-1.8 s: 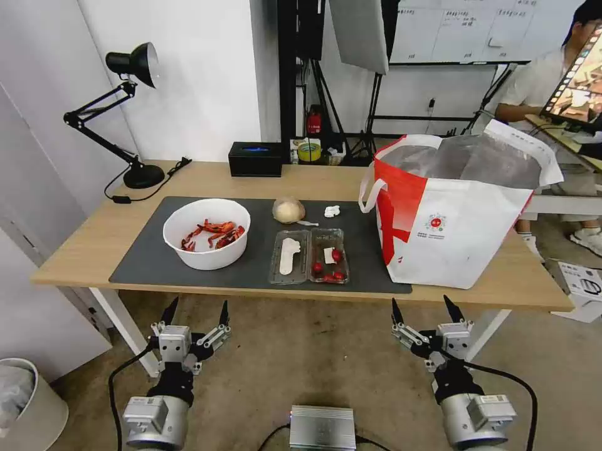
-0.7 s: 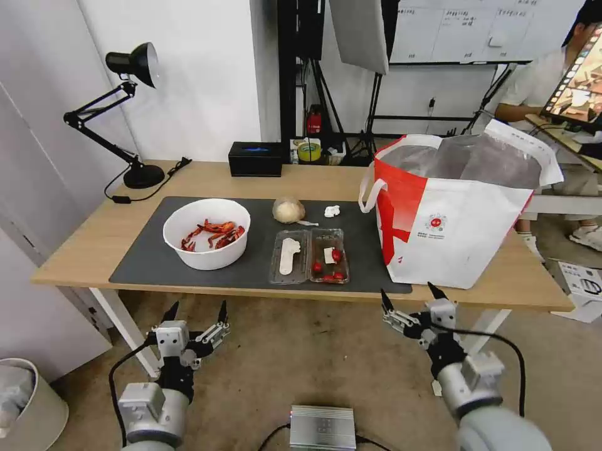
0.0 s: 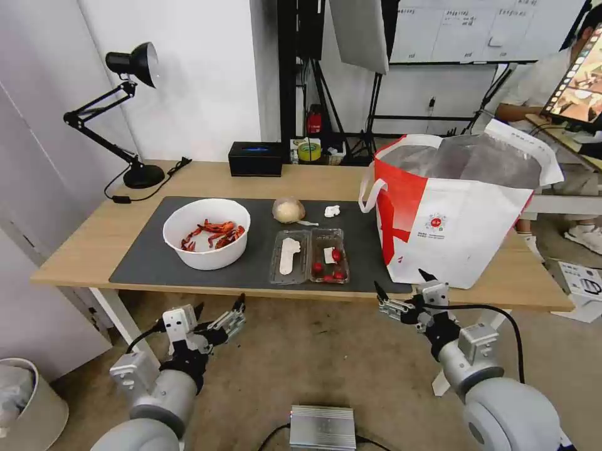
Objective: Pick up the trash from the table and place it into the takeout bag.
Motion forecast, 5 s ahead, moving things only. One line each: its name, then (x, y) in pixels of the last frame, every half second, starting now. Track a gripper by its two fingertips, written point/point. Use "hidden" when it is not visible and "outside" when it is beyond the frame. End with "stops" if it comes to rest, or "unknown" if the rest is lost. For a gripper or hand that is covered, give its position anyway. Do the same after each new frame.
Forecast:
clear plastic clamshell box: (309, 256) (309, 256) (309, 256) (309, 256) (309, 256) (309, 256) (309, 256) (309, 255) (310, 253) (317, 250) (324, 248)
robot's left gripper: (200, 306)/(243, 295) (259, 313)/(287, 290) (290, 302)/(313, 277) (303, 290)/(326, 265) (309, 290)/(332, 264) (304, 287)/(325, 260) (296, 284)/(316, 256) (291, 282)/(309, 252) (290, 275)/(308, 245) (296, 268)/(314, 239) (307, 265)/(327, 237)
robot's right gripper: (421, 272)/(376, 284) (420, 273)/(375, 285) (430, 284)/(383, 295) (436, 287)/(389, 297) (438, 288)/(391, 298) (438, 289)/(391, 298) (436, 291)/(389, 300) stops

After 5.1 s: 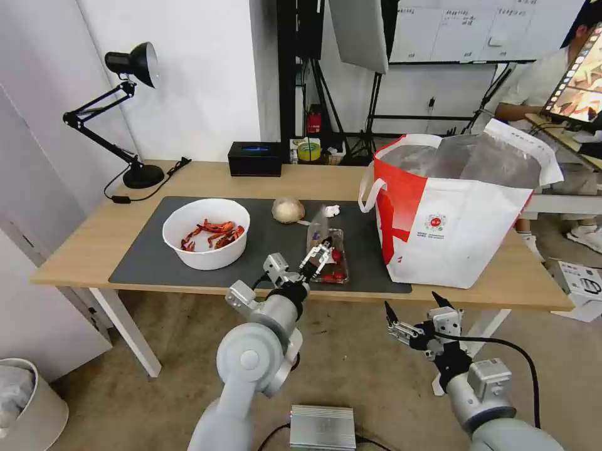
robot's left gripper: (311, 266)/(331, 238) (295, 255)/(328, 241) (300, 238)/(327, 248) (330, 244)/(335, 247) (327, 250)/(327, 250) (325, 258)/(325, 258) (335, 263)/(335, 263) (332, 259)/(332, 259) stops
robot's right gripper: (434, 295)/(387, 304) (436, 294)/(388, 303) (436, 295)/(388, 304) (441, 295)/(392, 303) (441, 292)/(393, 300) (436, 287)/(390, 292) (417, 272)/(385, 261) (405, 261)/(380, 244) (387, 262)/(368, 242) (368, 259)/(352, 237) (359, 253)/(341, 230)

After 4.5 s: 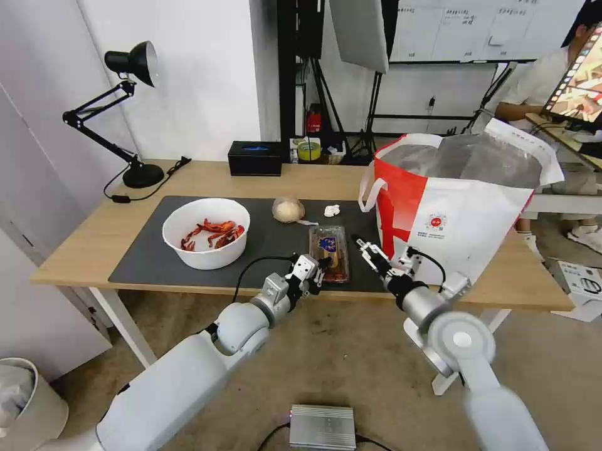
robot's left gripper: (330, 259)/(330, 259) (329, 261)/(329, 261) (328, 259)/(328, 259) (327, 261)/(327, 262) (329, 261)/(329, 261) (329, 261)/(329, 261) (329, 262)/(330, 262) (330, 262)/(330, 262) (331, 261)/(331, 261) (330, 259)/(330, 259) (293, 255)/(293, 255)
robot's right gripper: (368, 259)/(352, 237) (359, 253)/(341, 230) (349, 254)/(327, 234) (347, 253)/(323, 234) (341, 253)/(316, 235) (338, 256)/(313, 238) (334, 254)/(309, 236) (331, 255)/(313, 243) (329, 252)/(325, 249) (328, 252)/(328, 252) (327, 247)/(327, 247)

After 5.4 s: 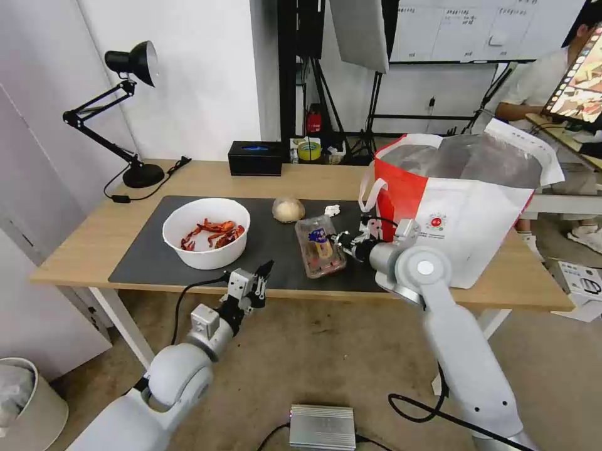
clear plastic clamshell box: (321, 246) (333, 222) (383, 160) (427, 113) (443, 130) (460, 147) (456, 162) hidden hidden hidden hidden
robot's left gripper: (272, 262)/(273, 262) (246, 268)/(266, 275) (231, 272)/(271, 284) (233, 274)/(273, 286) (236, 275)/(277, 287) (239, 274)/(280, 288) (241, 275)/(282, 289) (243, 278)/(283, 291) (237, 274)/(278, 286) (233, 271)/(275, 282) (230, 270)/(272, 281)
robot's right gripper: (329, 237)/(329, 237) (342, 209)/(342, 208) (380, 139)/(380, 139) (450, 98)/(450, 97) (477, 113)/(477, 113) (482, 140)/(482, 139) (472, 156)/(471, 156) (467, 167)/(458, 160) (474, 156)/(446, 140) (451, 151)/(410, 152) (434, 196)/(391, 205)

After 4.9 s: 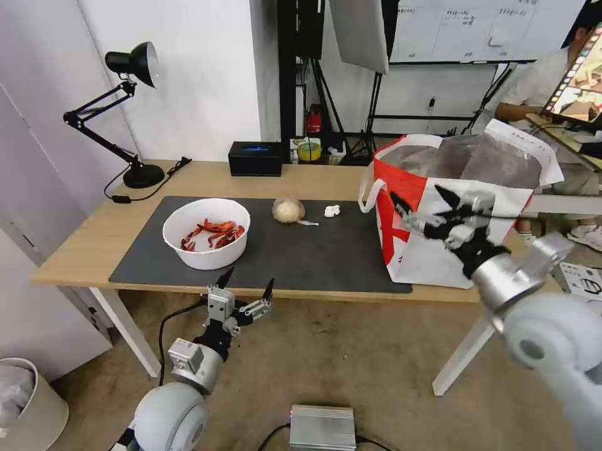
robot's left gripper: (232, 270)/(273, 281) (229, 274)/(270, 285) (229, 280)/(270, 291) (230, 286)/(270, 297) (229, 286)/(270, 297) (223, 282)/(264, 293) (223, 278)/(264, 288) (218, 281)/(259, 291) (213, 284)/(254, 294) stops
robot's right gripper: (436, 186)/(392, 193) (434, 224)/(391, 231) (414, 276)/(374, 281) (407, 289)/(368, 294) (405, 287)/(366, 292) (394, 264)/(356, 270) (366, 254)/(331, 262) (343, 232)/(308, 240) (344, 225)/(308, 229) (346, 223)/(311, 223) (351, 214)/(316, 211)

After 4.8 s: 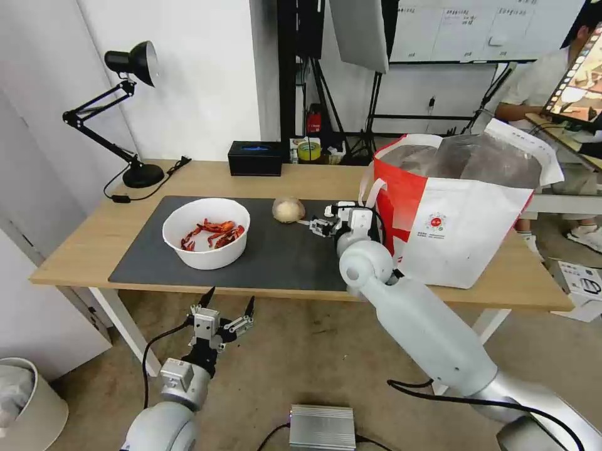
robot's right gripper: (349, 221)/(314, 219) (354, 209)/(319, 205) (357, 199)/(323, 195) (353, 196)/(319, 191) (345, 194)/(313, 189) (348, 193)/(316, 186) (350, 193)/(319, 186) (354, 193)/(322, 189) (348, 196)/(317, 192) (349, 200)/(319, 198) (351, 204)/(321, 202)

